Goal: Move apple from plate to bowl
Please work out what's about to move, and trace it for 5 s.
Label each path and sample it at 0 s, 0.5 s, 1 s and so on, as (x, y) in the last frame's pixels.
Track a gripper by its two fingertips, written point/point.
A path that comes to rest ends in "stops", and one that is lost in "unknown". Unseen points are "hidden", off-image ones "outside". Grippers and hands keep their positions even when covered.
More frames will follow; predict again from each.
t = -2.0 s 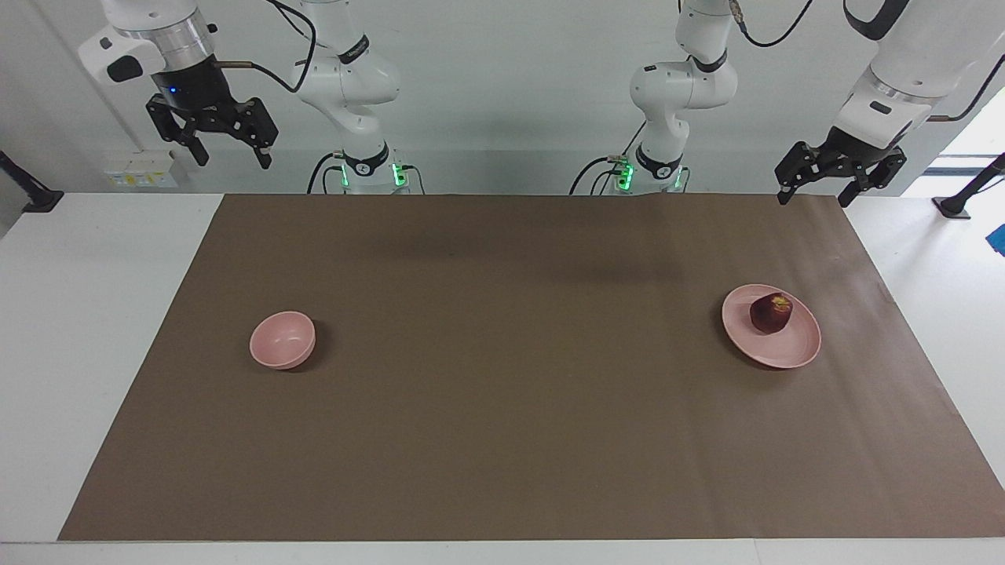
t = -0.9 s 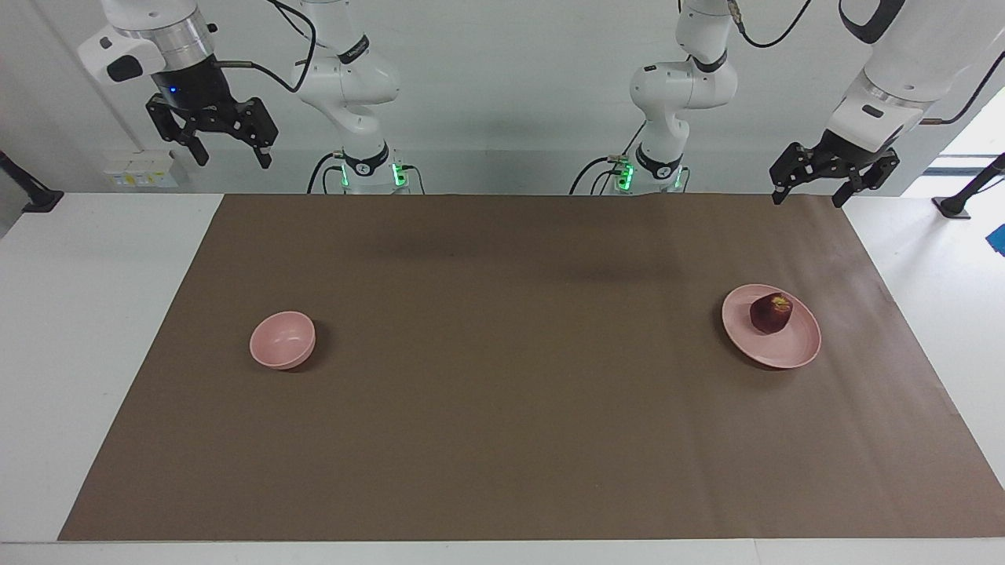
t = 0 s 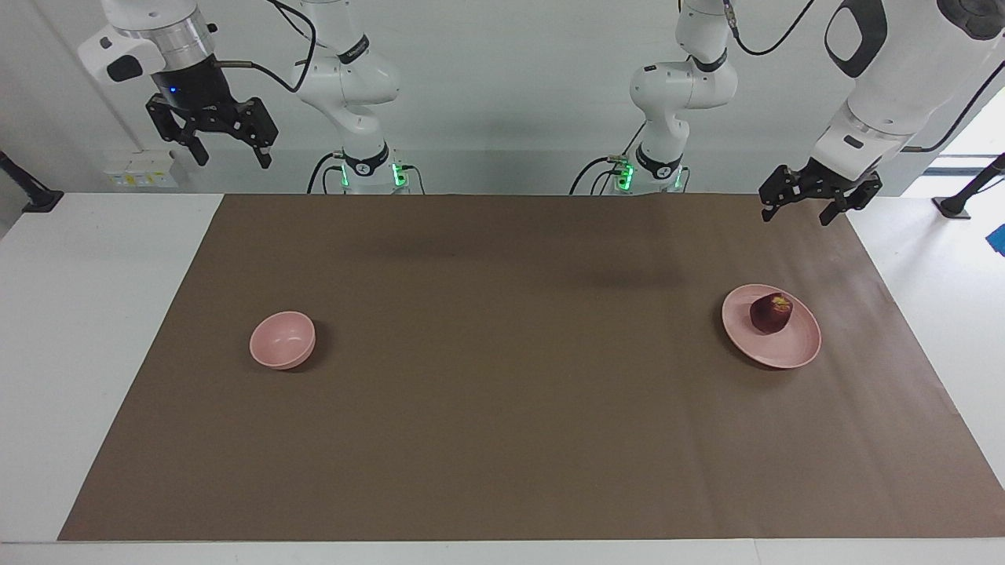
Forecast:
robot's left gripper: (768, 216)/(822, 219) (776, 231)/(828, 237) (789, 254)/(839, 262) (773, 272)/(821, 281) (762, 297)/(807, 306) (749, 307)/(792, 316) (746, 307)/(789, 316) (748, 308)/(788, 316) (749, 309)/(783, 316) (748, 296)/(781, 303) (729, 293)/(763, 298)
robot's right gripper: (206, 161)/(264, 164) (206, 161)/(264, 164) (206, 161)/(264, 164) (206, 161)/(264, 164) (206, 161)/(264, 164) (206, 161)/(264, 164) (206, 161)/(264, 164) (206, 161)/(264, 164) (208, 160)/(267, 163) (234, 162)/(288, 159) (280, 198)/(328, 189)

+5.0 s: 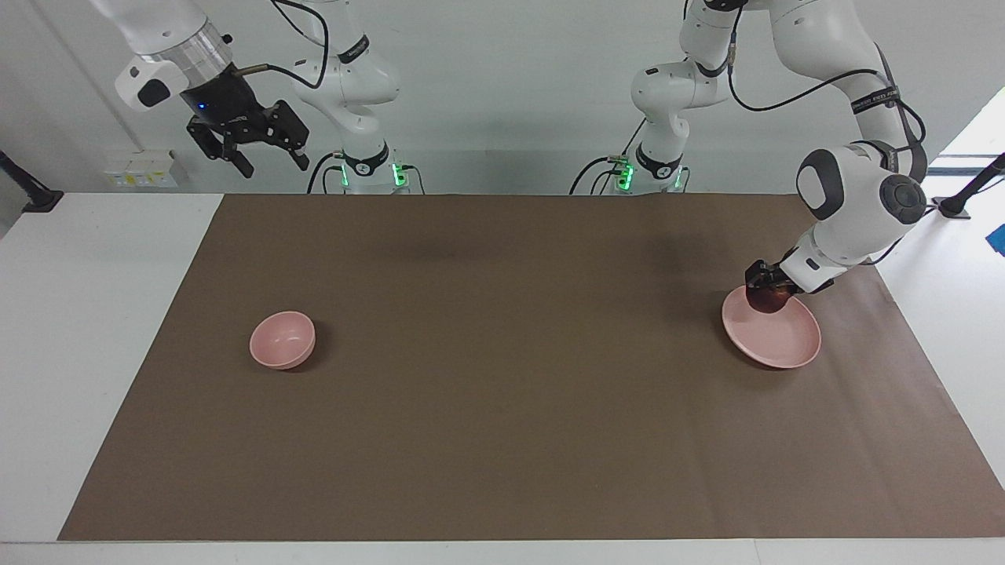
dark red apple: (766, 293) (718, 303) (686, 303) (621, 296) (520, 270) (486, 250) (449, 228) (397, 205) (381, 199) stops
robot's left gripper: (730, 292)/(764, 298) (696, 299)/(730, 306) (614, 297)/(647, 301) (553, 281)/(585, 284) (486, 260)/(513, 258) (456, 243)/(470, 221) (411, 217)/(425, 196) (387, 207)/(401, 185) (382, 204)/(396, 183) (381, 204)/(395, 183) (386, 210)/(404, 185)
robot's right gripper: (277, 197)/(325, 188) (320, 230)/(360, 213) (359, 242)/(388, 223) (382, 243)/(406, 221) (395, 235)/(414, 210) (388, 230)/(404, 199) (395, 227)/(409, 195) stops

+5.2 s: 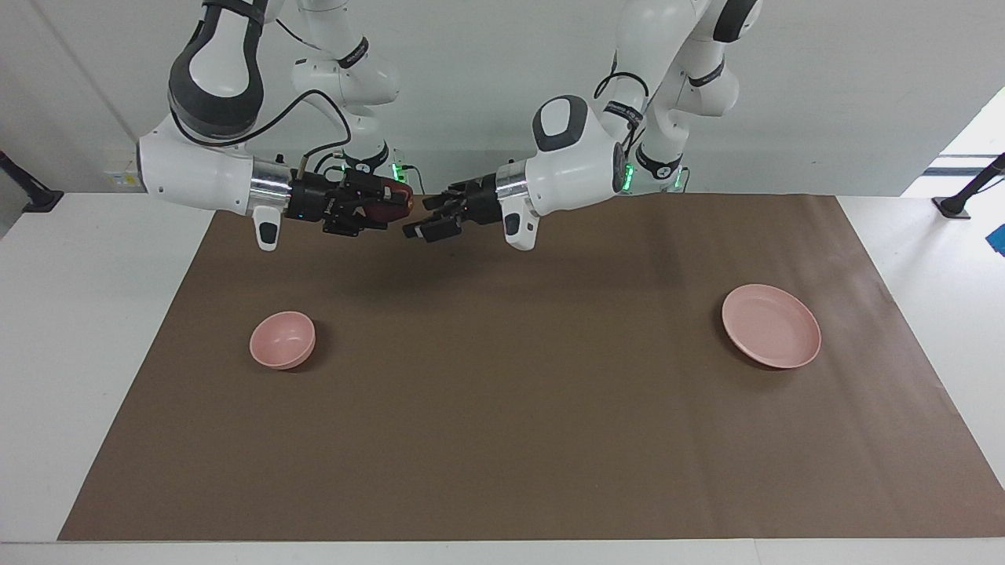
dark red apple: (391, 201) (351, 229) (317, 262) (284, 306) (281, 328) (282, 333) (284, 337) (283, 339) (280, 339) stops
robot's left gripper: (403, 229)/(420, 203) (462, 260)/(488, 238) (539, 294)/(568, 271) (632, 297)/(667, 282) (690, 294)/(728, 282) (702, 285)/(742, 276) (732, 256)/(780, 258) (744, 234)/(793, 235) (740, 233)/(789, 235) (735, 230)/(785, 231) (753, 214)/(803, 215)
robot's right gripper: (389, 224)/(403, 203) (349, 246)/(370, 228) (301, 281)/(332, 267) (265, 323)/(304, 308) (260, 358)/(298, 341) (267, 357)/(302, 339) (266, 356)/(300, 339) (269, 356)/(297, 342) (277, 351)/(288, 346) (242, 327)/(288, 312) (244, 260)/(300, 258)

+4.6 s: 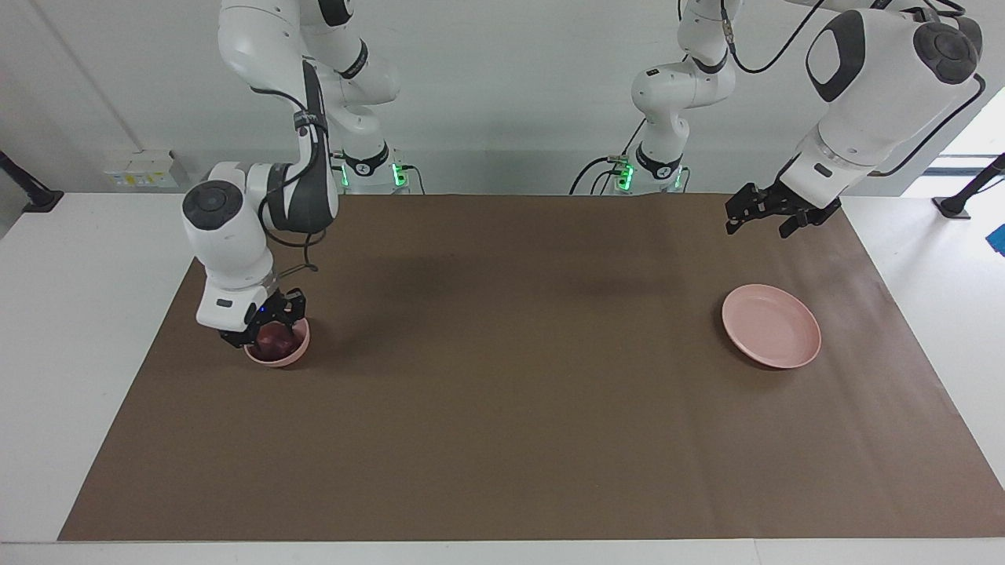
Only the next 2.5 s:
robot's left gripper: (739, 227)/(789, 228) (754, 214)/(804, 215) (760, 208)/(812, 208) (773, 198)/(828, 198) stops
robot's right gripper: (237, 317)/(290, 302) (241, 243)/(298, 242) (218, 171)/(275, 172) (218, 157)/(274, 157) (195, 163)/(251, 166) (197, 172)/(255, 173)

